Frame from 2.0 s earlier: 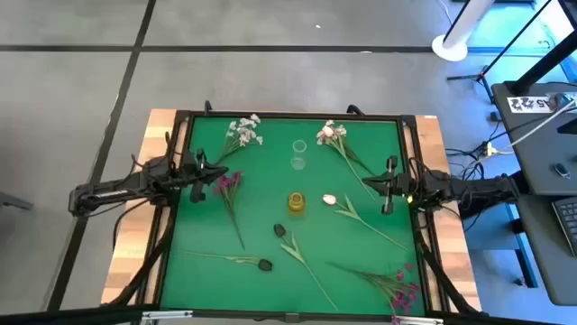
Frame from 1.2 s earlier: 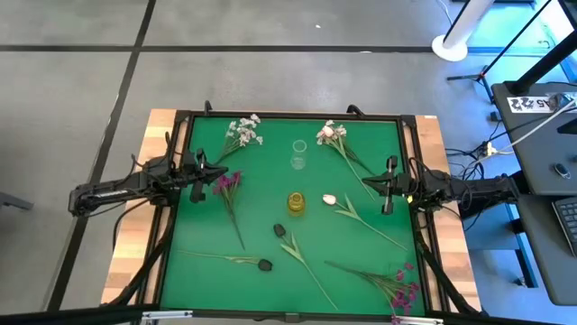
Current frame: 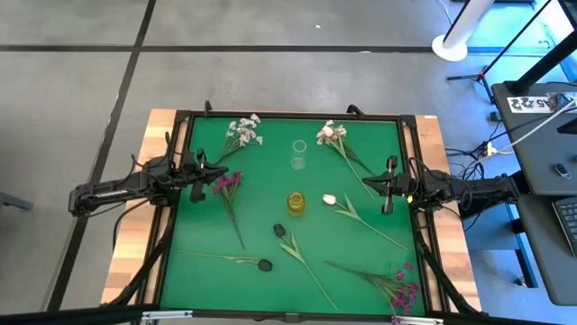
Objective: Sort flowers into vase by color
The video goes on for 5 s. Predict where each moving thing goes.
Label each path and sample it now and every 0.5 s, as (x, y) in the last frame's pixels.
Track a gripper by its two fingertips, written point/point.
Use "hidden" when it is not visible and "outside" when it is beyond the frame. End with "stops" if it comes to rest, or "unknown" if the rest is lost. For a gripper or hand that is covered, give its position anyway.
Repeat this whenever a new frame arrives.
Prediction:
robot's right gripper: (362, 181)/(363, 180) (362, 182)/(363, 180) (362, 182)/(363, 180) (362, 181)/(363, 180) (362, 181)/(363, 180) (362, 182)/(363, 180) (362, 181)/(363, 180) (369, 183)/(368, 182) (352, 183)/(352, 182) (362, 210)/(363, 209) (358, 213)/(361, 203)

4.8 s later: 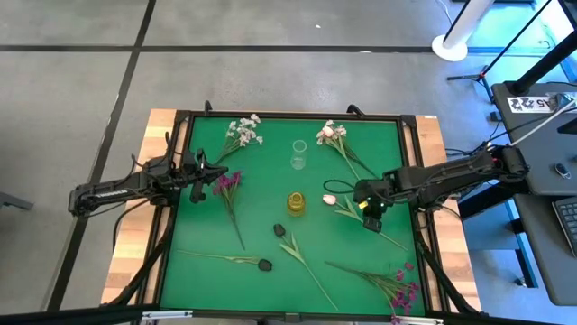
pink tulip: (358, 218) (358, 218) (358, 218) (358, 218) (357, 215) (356, 215) (346, 204) (335, 189) (322, 183) (307, 188) (302, 192)
robot's right gripper: (362, 220)/(363, 215) (357, 212)/(361, 202) (354, 219)/(358, 209) (354, 216)/(358, 206) (357, 217)/(360, 208) (357, 215)/(357, 214) (336, 193)/(336, 193) (320, 179)/(320, 179) (309, 185)/(309, 185) (300, 190)/(300, 190) (299, 195)/(298, 191)

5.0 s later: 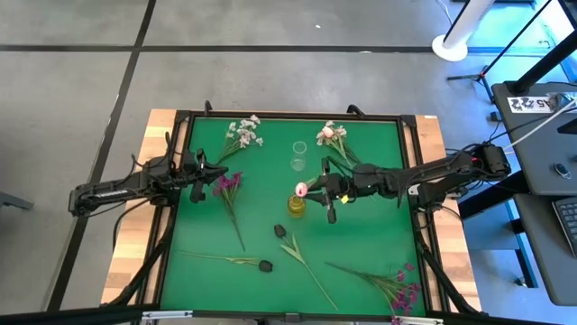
pink tulip: (302, 192) (305, 200) stops
robot's right gripper: (299, 195)/(298, 191) (303, 197)/(303, 184) (323, 195)/(324, 179) (344, 175)/(352, 162) (346, 163)/(355, 155) (340, 159)/(350, 151) (341, 164)/(350, 156) (340, 161)/(350, 153) (341, 162)/(351, 155) (338, 167)/(347, 159) (339, 172)/(348, 165)

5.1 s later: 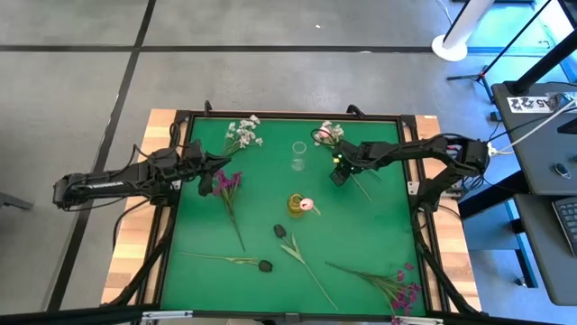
pink tulip: (341, 161) (334, 162) (338, 156) (324, 125) (319, 109) (319, 105) (330, 107) (346, 152) (334, 180) (364, 165) (345, 162)
robot's right gripper: (339, 172)/(346, 166) (342, 172)/(343, 171) (346, 163)/(346, 163) (328, 134)/(328, 134) (309, 123)/(309, 123) (300, 124)/(300, 124) (319, 120)/(319, 120) (363, 173)/(363, 173) (325, 184)/(325, 184) (341, 169)/(341, 169) (332, 170)/(332, 170)

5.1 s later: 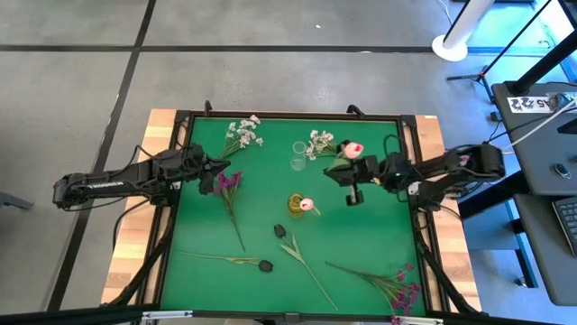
pink tulip: (339, 162) (316, 172) (313, 172) (304, 176) (311, 188) (313, 195) stops
robot's left gripper: (230, 163)/(230, 163) (230, 163)/(230, 163) (230, 163)/(230, 163) (230, 164)/(230, 164) (230, 165)/(230, 165) (226, 164)/(226, 164) (227, 169)/(227, 169) (222, 200)/(222, 200) (208, 216)/(209, 217) (216, 206)/(224, 207) (220, 197)/(228, 198)
robot's right gripper: (324, 171)/(324, 171) (306, 181)/(306, 181) (306, 183)/(306, 183) (299, 187)/(299, 187) (298, 196)/(295, 187) (304, 200)/(301, 187) (323, 201)/(323, 188) (334, 199)/(338, 187) (335, 193)/(339, 181) stops

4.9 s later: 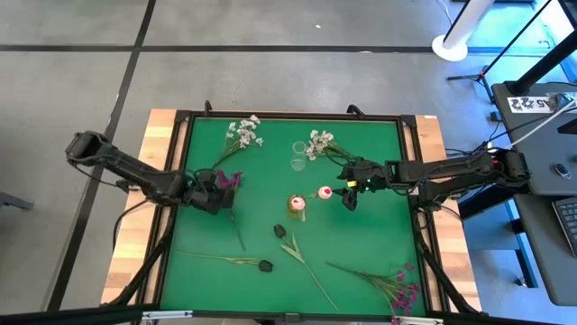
purple flower bunch: (229, 201) (231, 201) (237, 198) (243, 177) (255, 131) (273, 110) (293, 107) (307, 112) (311, 115) (303, 125) (298, 131)
robot's left gripper: (220, 198)/(228, 199) (222, 197)/(231, 198) (232, 195)/(233, 195) (245, 182)/(246, 182) (247, 129)/(247, 129) (264, 110)/(264, 110) (289, 113)/(289, 113) (302, 116)/(302, 116) (304, 117)/(304, 118) (299, 121)/(301, 130) (268, 132)/(271, 144)

